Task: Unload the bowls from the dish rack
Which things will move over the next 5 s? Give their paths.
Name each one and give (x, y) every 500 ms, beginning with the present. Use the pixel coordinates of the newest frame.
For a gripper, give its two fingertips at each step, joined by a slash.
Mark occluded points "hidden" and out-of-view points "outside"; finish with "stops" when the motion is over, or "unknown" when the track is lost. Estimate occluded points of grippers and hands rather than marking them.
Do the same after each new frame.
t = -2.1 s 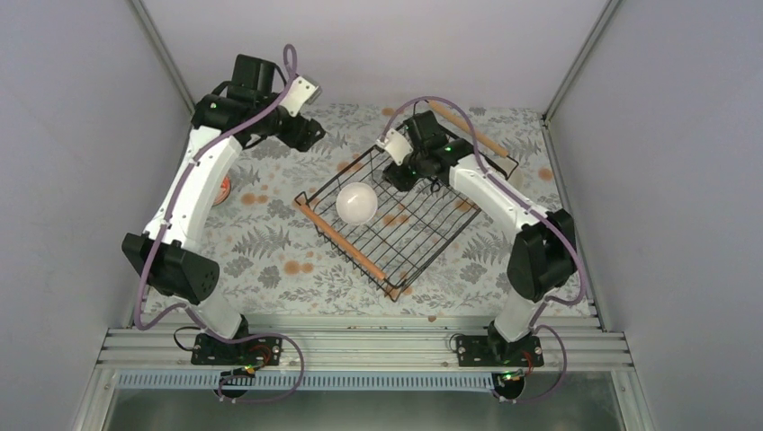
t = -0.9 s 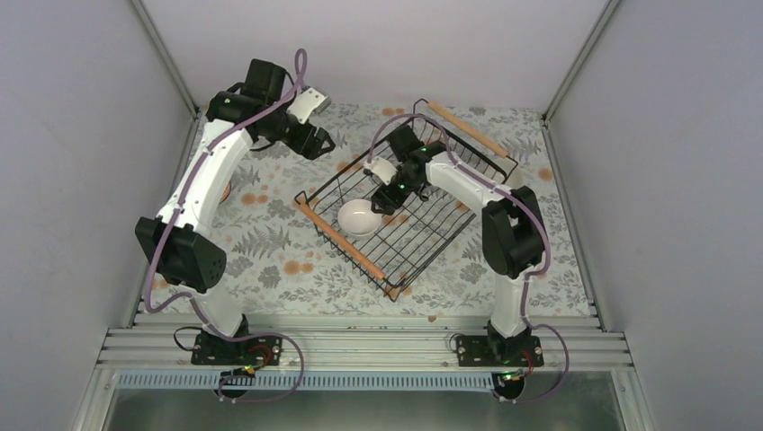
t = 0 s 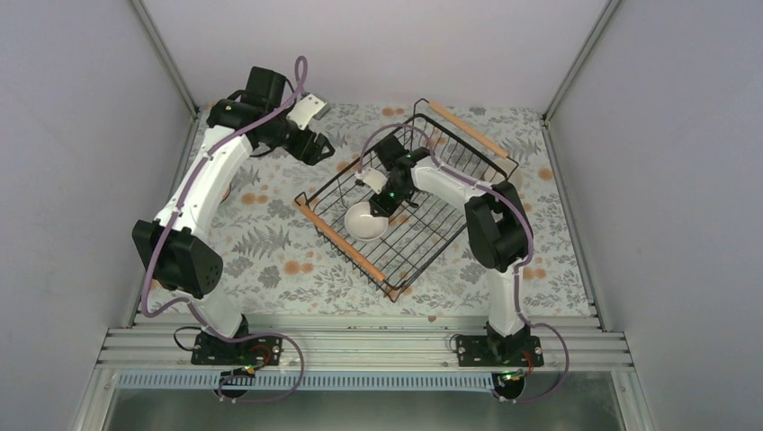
white bowl: (366, 221) (375, 199) (461, 155) (530, 138) (544, 162) (533, 174) (518, 175) (504, 176) stops
robot's right gripper: (373, 215)/(377, 210) (384, 185)/(385, 184) (478, 125)/(479, 124) (556, 142)/(557, 142) (567, 165)/(569, 165) (547, 175)/(548, 175) (528, 166)/(529, 166) (520, 166)/(521, 166) (522, 170)/(523, 170) (521, 172)/(525, 172) (528, 161)/(548, 160)

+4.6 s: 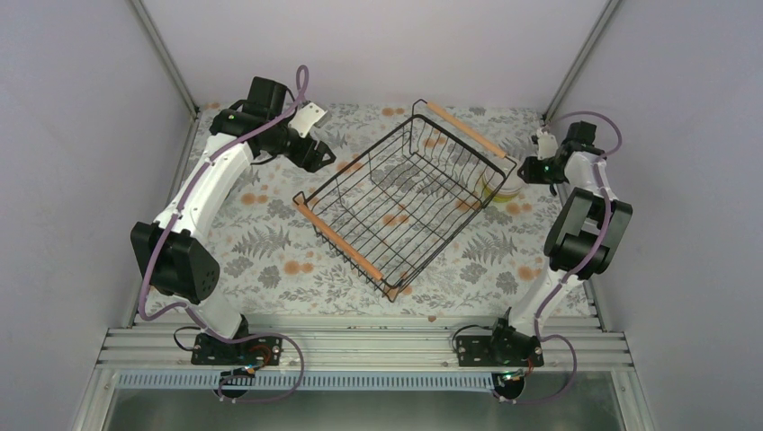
black wire dish rack with wooden handles: (405, 199) (405, 199) (405, 199) (405, 199) (405, 199) (405, 199) (403, 197) (391, 187) (338, 155) (308, 141) (295, 137)
robot's left gripper: (314, 143)/(335, 159) (305, 134)/(328, 152) (260, 115)/(289, 132) (257, 129)/(284, 144) (312, 119)/(332, 135) (369, 134)/(386, 151) (364, 138)/(376, 147) (364, 139)/(365, 139) (283, 112)/(285, 112) (266, 109)/(268, 109) (241, 112)/(242, 112)
robot's right gripper: (519, 173)/(526, 174) (532, 158)/(554, 156) (477, 178)/(492, 167) (431, 170)/(449, 154) (452, 142)/(473, 131) (464, 144)/(486, 134) (468, 144)/(491, 134) (469, 146)/(491, 137) stops

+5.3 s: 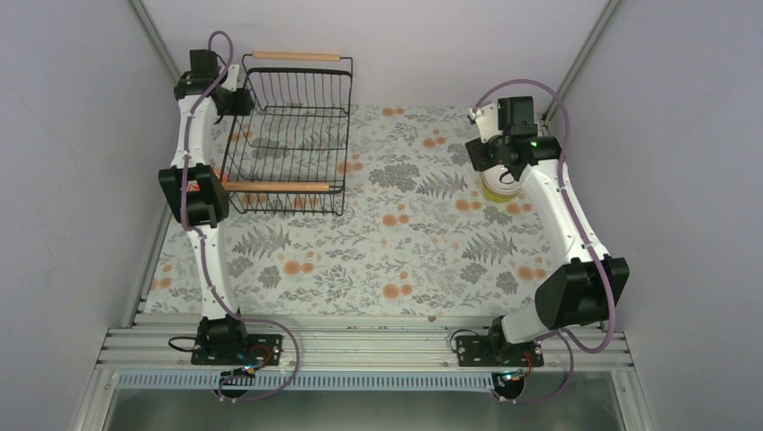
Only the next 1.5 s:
robot's left gripper: (236, 106)/(252, 106) (226, 86)/(258, 88) (199, 54)/(242, 69) (220, 121)/(259, 136)
robot's right gripper: (471, 151)/(493, 142) (486, 148)/(515, 139) (533, 164)/(563, 163) (499, 189)/(534, 180)

